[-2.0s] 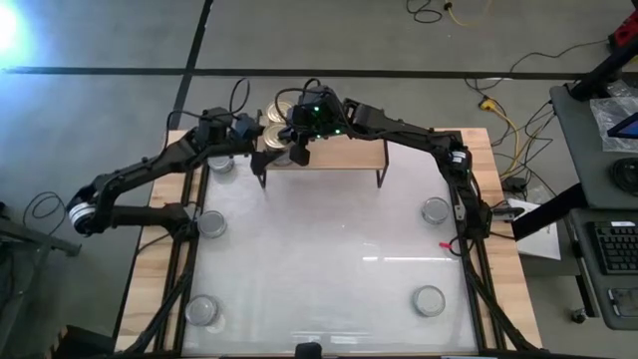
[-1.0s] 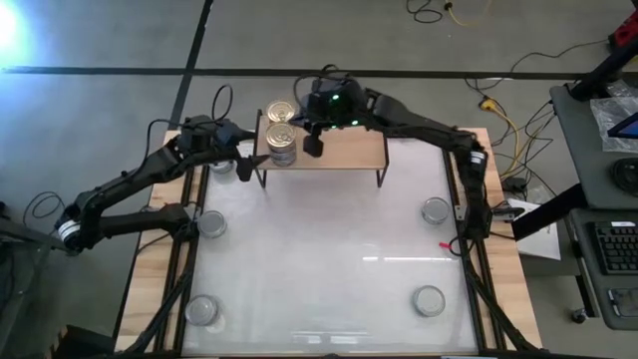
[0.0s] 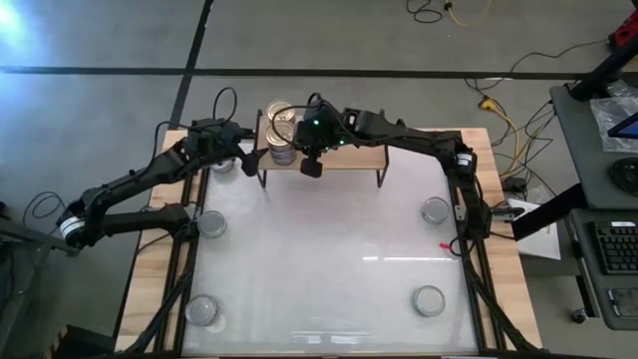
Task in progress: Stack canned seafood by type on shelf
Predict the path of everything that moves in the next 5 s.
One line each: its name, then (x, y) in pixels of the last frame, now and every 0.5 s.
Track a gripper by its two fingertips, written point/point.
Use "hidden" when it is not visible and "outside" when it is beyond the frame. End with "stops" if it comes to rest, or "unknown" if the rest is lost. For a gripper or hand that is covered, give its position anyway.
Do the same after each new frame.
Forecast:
short silver can: (429, 301) (429, 301) (429, 301) (429, 301) (429, 301) (429, 301) (429, 301) (429, 301) (416, 295) (394, 285) (372, 275)
robot's left gripper: (254, 132)/(268, 149) (249, 130)/(265, 147) (252, 125)/(268, 142) (247, 123)/(264, 140) (236, 120)/(253, 137) (252, 150)/(261, 172) (270, 194)/(270, 220) (279, 240)/(274, 268) (287, 289)/(277, 319) (299, 309)/(291, 340) (306, 293)/(301, 323)
robot's right gripper: (295, 148)/(295, 148) (303, 139)/(303, 139) (295, 146)/(295, 146) (296, 147)/(296, 147) (303, 145)/(303, 144) (310, 158)/(310, 158) (312, 198)/(312, 197) (330, 257)/(330, 256) (393, 313)/(393, 313) (433, 310)/(433, 310) (372, 292)/(372, 292)

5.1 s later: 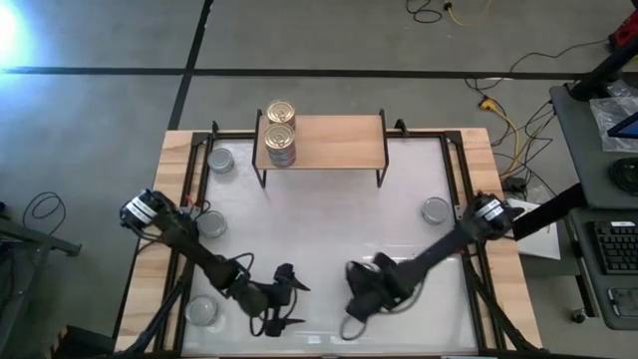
short silver can: (368, 273) (356, 274) (353, 273) (352, 272) (349, 272) (348, 273) (347, 273) (347, 273) (347, 273) (348, 250) (351, 210)
robot's left gripper: (310, 292)/(305, 321) (326, 272)/(322, 299) (339, 266)/(335, 291) (338, 264)/(335, 287) (348, 261)/(344, 288) (348, 264)/(344, 290) (348, 266)/(343, 292) (349, 266)/(344, 292) (350, 265)/(347, 290) (348, 258)/(347, 283) (350, 200)/(355, 226)
robot's right gripper: (359, 286)/(360, 286) (363, 279)/(363, 279) (373, 273)/(373, 273) (374, 270)/(374, 269) (367, 270)/(367, 270) (356, 259)/(356, 259) (367, 279)/(367, 279) (359, 271)/(360, 271) (359, 271)/(359, 271) (370, 269)/(370, 269) (374, 231)/(375, 231)

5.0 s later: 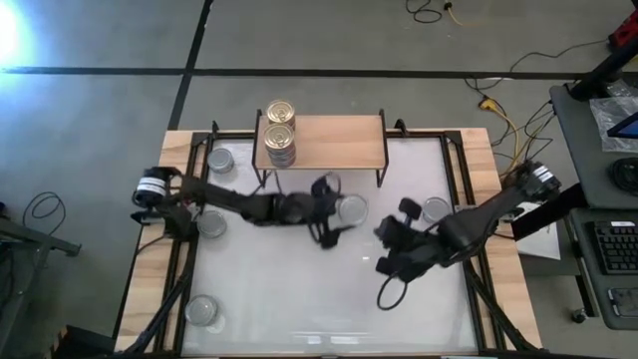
short silver can: (351, 210) (353, 190) (354, 170) (356, 150) (355, 150) (354, 149) (354, 147) (354, 147) (351, 147) (348, 145) (346, 144)
robot's left gripper: (350, 200)/(355, 226) (353, 155)/(363, 178) (347, 147)/(362, 165) (344, 142)/(362, 160) (345, 146)/(364, 164) (342, 148)/(360, 166) (341, 152)/(358, 172) (332, 182)/(347, 208) (278, 176)/(297, 196) (258, 182)/(280, 199) (257, 186)/(278, 204)
robot's right gripper: (374, 231)/(375, 231) (370, 182)/(370, 182) (362, 167)/(362, 167) (357, 156)/(357, 156) (352, 153)/(353, 152) (351, 157)/(351, 157) (353, 151)/(353, 151) (355, 152)/(355, 152) (341, 148)/(341, 148) (332, 134)/(332, 134) (342, 138)/(342, 138)

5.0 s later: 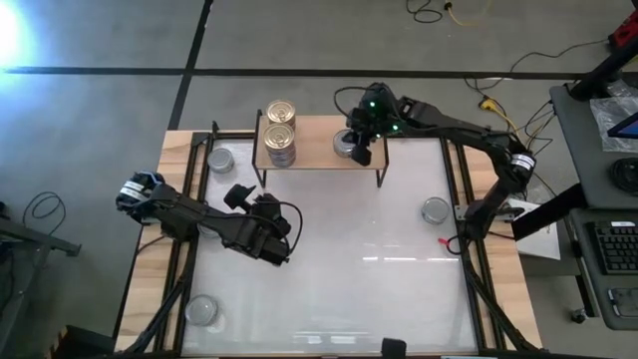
short silver can: (346, 144) (350, 140) (355, 133) (358, 131) stops
robot's left gripper: (257, 186)/(278, 204) (257, 189)/(278, 207) (257, 190)/(279, 207) (257, 189)/(279, 207) (257, 190)/(279, 207) (258, 190)/(280, 207) (259, 189)/(281, 206) (259, 189)/(281, 206) (264, 193)/(285, 212) (309, 230)/(320, 257) (311, 253)/(316, 282)
robot's right gripper: (342, 138)/(342, 138) (355, 142)/(355, 142) (363, 131)/(363, 131) (369, 132)/(369, 132) (371, 127)/(371, 127) (368, 123)/(368, 123) (352, 128)/(352, 128) (352, 127)/(352, 127) (364, 125)/(364, 125) (411, 205)/(411, 205) (434, 217)/(434, 217)

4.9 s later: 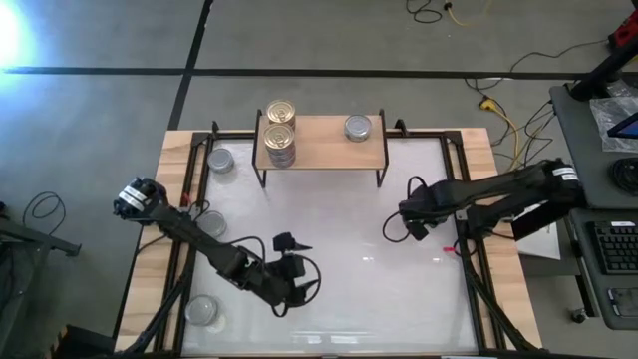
short silver can: hidden (434, 210) (411, 217) hidden (325, 257) stops
robot's left gripper: (313, 249)/(319, 278) (296, 264)/(297, 293) (284, 258)/(287, 285) (290, 252)/(297, 279) (298, 257)/(303, 284) (305, 247)/(311, 273) (316, 248)/(321, 273) (320, 247)/(325, 272) (323, 246)/(329, 271) stops
robot's right gripper: (432, 218)/(432, 217) (436, 210)/(437, 210) (413, 218)/(413, 218) (345, 247)/(346, 247) (325, 262)/(325, 262) (349, 258)/(349, 258) (337, 253)/(337, 252) (333, 251)/(334, 251) (334, 251)/(335, 251) (335, 251)/(336, 251) (343, 240)/(343, 240)

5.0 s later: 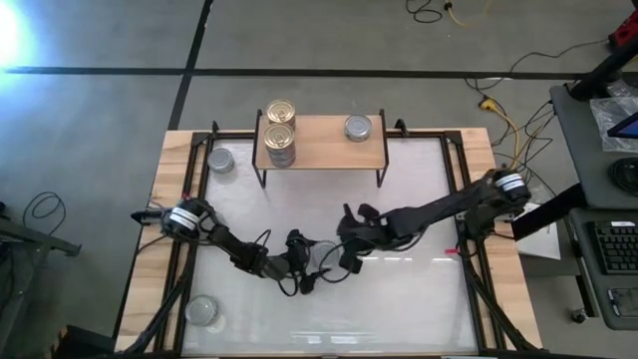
short silver can: (324, 255) (342, 219) (353, 169) (355, 159) (354, 157) (354, 154) stops
robot's left gripper: (323, 244)/(330, 268) (334, 203)/(351, 224) (344, 163)/(366, 179) (349, 154)/(371, 169) (345, 149)/(368, 161) stops
robot's right gripper: (343, 240)/(343, 240) (354, 213)/(354, 213) (357, 183)/(357, 182) (360, 159)/(360, 159) (363, 154)/(363, 154) (355, 160)/(355, 159) (356, 158)/(356, 158) (359, 154)/(359, 154) (361, 151)/(361, 151) (355, 156)/(355, 156) (353, 159)/(353, 158)

